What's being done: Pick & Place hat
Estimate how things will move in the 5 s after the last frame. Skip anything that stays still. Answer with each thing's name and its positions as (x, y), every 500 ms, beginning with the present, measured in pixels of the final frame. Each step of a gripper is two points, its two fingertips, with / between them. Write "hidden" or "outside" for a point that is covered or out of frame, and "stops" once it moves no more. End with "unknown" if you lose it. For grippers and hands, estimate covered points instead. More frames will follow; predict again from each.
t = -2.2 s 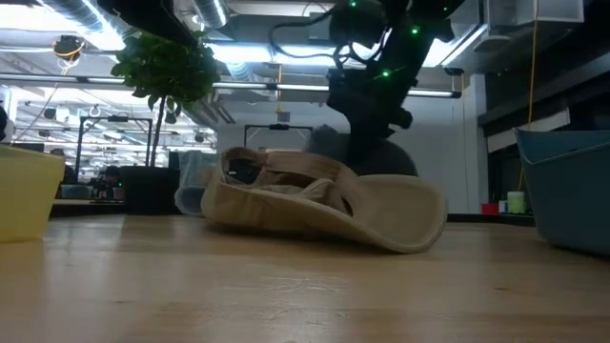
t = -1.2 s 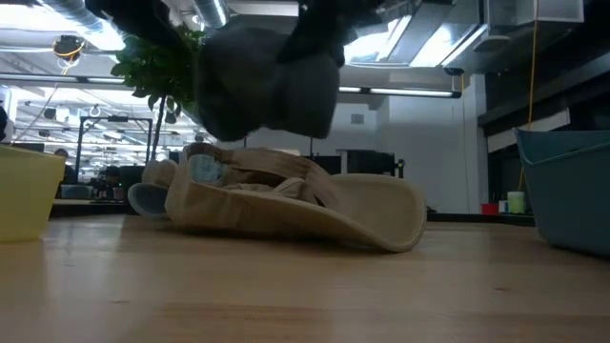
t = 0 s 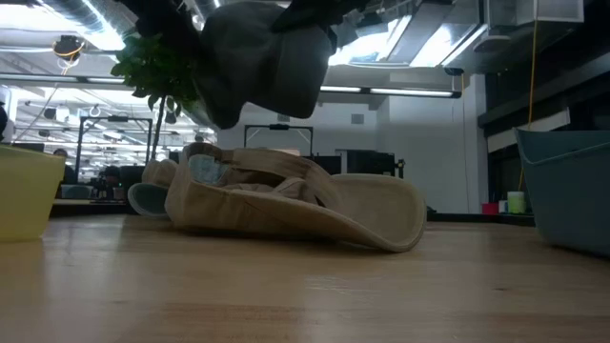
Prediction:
dark gray baseball cap: (263, 61) (208, 64) (154, 68) (176, 70) (192, 43) (191, 38) (198, 45) (217, 68) (245, 98) (248, 100) (251, 102)
robot's left gripper: (212, 56)/(212, 60) (194, 41)/(192, 40) (164, 3)/outside outside outside outside outside outside (200, 9)/outside (193, 18)/(176, 12) (203, 50)/(186, 56)
robot's right gripper: (274, 31)/(274, 32) (285, 49)/(286, 50) (285, 46)/(289, 60) outside/(256, 10) outside/(220, 2) outside outside (226, 29)/(226, 30) (244, 58)/(244, 58) (250, 57)/(250, 57) (252, 58)/(252, 59)

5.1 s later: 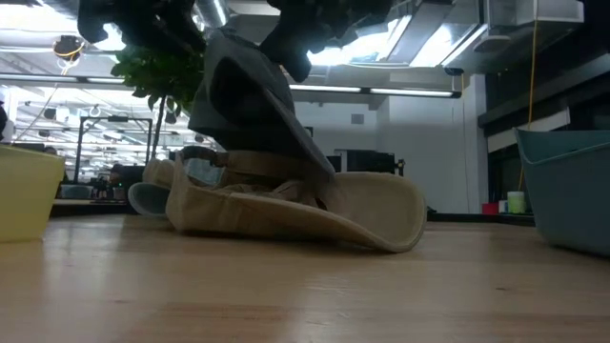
dark gray baseball cap: (252, 103) (246, 102) (238, 98) (222, 82) (217, 76) (222, 79) (219, 90) (200, 90) (200, 84) (213, 84) (219, 89)
robot's left gripper: (203, 48)/(188, 55) (197, 41)/(182, 52) (196, 36)/(180, 50) (203, 24)/(188, 40) (224, 16)/(209, 33) (233, 26)/(225, 34) (224, 42)/(223, 43) (207, 58)/(206, 59) (196, 40)/(196, 40) (212, 45)/(212, 45) (208, 51)/(208, 51)
robot's right gripper: (256, 63)/(256, 63) (259, 75)/(259, 76) (244, 56)/(244, 56) (233, 32)/(233, 33) (232, 34)/(232, 35) (231, 35)/(231, 36) (233, 45)/(235, 54) (225, 33)/(232, 46) (218, 17)/(231, 24) (211, 27)/(228, 29) (247, 45)/(255, 43)

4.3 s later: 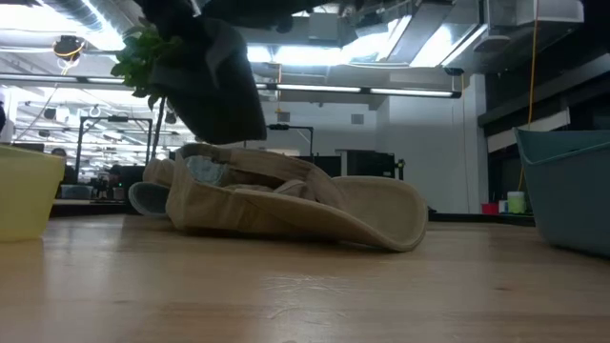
dark gray baseball cap: (211, 82) (216, 87) (217, 91) (201, 89) (211, 88) (221, 90) (248, 95) (287, 89) (343, 67) (427, 14) (442, 21)
robot's left gripper: (208, 41)/(208, 41) (212, 45)/(212, 46) (202, 55)/(202, 56) (205, 53)/(205, 53) (218, 43)/(218, 43) (218, 48)/(219, 48) (197, 44)/(196, 43) (188, 14)/(185, 9) (188, 14)/(185, 9) (189, 16)/(187, 10) (190, 18)/(188, 13)
robot's right gripper: (205, 13)/(220, 20) (236, 42)/(249, 40) (244, 30)/(249, 29) (210, 10)/(228, 10) (210, 20)/(226, 24) (227, 43)/(228, 43) (242, 49)/(243, 49) (272, 33)/(272, 33) (337, 6)/(338, 7) outside outside

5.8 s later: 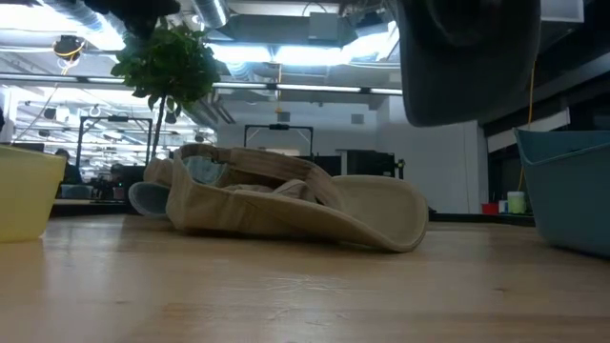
dark gray baseball cap: (465, 30) (461, 44) (461, 50) (473, 47) (482, 40) (510, 27) (586, 33) (591, 17) (562, 76) (558, 86) (591, 91)
robot's left gripper: (178, 5)/outside (145, 23)/(136, 15) (110, 16)/(96, 8) (109, 30)/(94, 22) stops
robot's right gripper: outside outside outside outside outside outside outside outside (563, 17)/(561, 20) outside outside

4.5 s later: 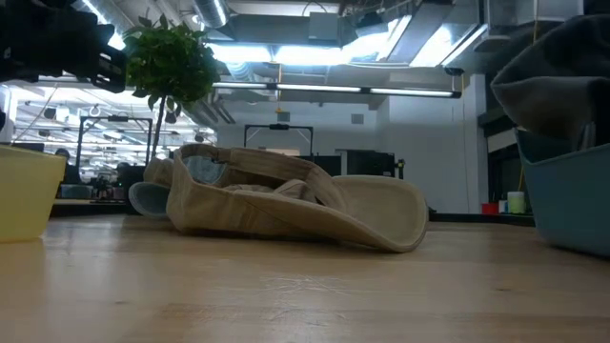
dark gray baseball cap: (558, 86) (591, 91) (598, 95) (605, 100) (605, 100) hidden (595, 84) stops
robot's right gripper: outside outside outside outside outside outside outside outside (363, 34)/(355, 39) (333, 69)/(331, 69) (329, 82)/(330, 88)

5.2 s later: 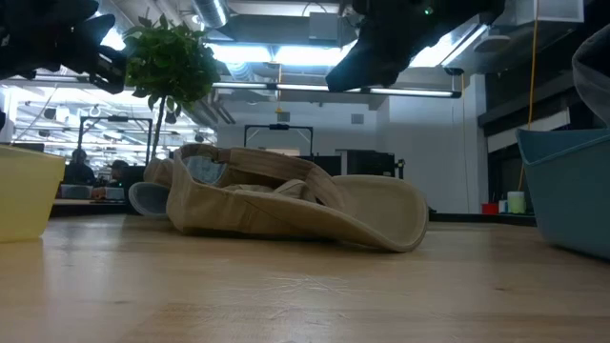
tan baseball cap: (294, 199) (294, 199) (294, 199) (294, 199) (281, 172) (260, 126) (239, 81) (227, 56) (242, 58) (254, 69) (287, 107)
robot's left gripper: (111, 19)/(97, 9) (143, 74)/(134, 67) (182, 102)/(175, 92) (200, 146)/(203, 142) (202, 168)/(201, 169) (236, 87)/(236, 88) outside outside outside outside (226, 10)/(236, 15)
robot's right gripper: (328, 84)/(330, 91) (328, 86)/(331, 92) (328, 87)/(332, 93) (328, 87)/(333, 93) (328, 87)/(332, 93) (324, 82)/(329, 88) (308, 48)/(313, 57) outside/(299, 16) outside/(294, 7) (295, 19)/(295, 20) (326, 72)/(326, 72)

